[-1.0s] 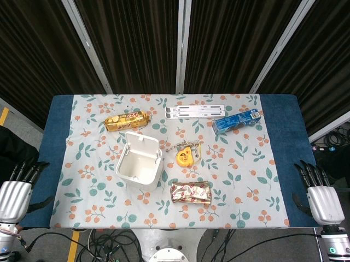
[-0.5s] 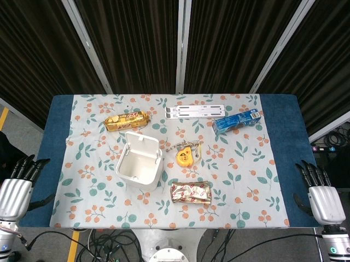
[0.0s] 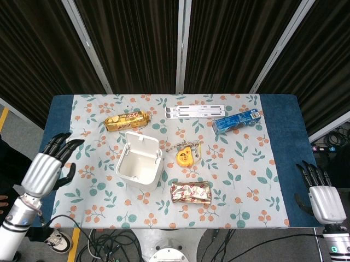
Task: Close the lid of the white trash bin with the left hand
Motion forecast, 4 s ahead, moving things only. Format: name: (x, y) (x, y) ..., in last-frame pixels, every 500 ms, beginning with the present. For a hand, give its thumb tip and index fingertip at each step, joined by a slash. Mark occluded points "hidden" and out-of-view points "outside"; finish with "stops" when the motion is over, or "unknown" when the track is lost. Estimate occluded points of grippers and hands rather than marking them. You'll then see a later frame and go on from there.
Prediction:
white trash bin lid: (142, 145) (142, 145) (142, 146) (141, 153) (139, 160) stops
left robot hand: (74, 164)/(84, 141) (131, 148)/(148, 128) (138, 152)/(155, 134) (132, 161)/(149, 141) (129, 171)/(147, 152) (129, 176)/(146, 157) (129, 178)/(146, 160) (125, 175)/(142, 156) (91, 172)/(102, 149)

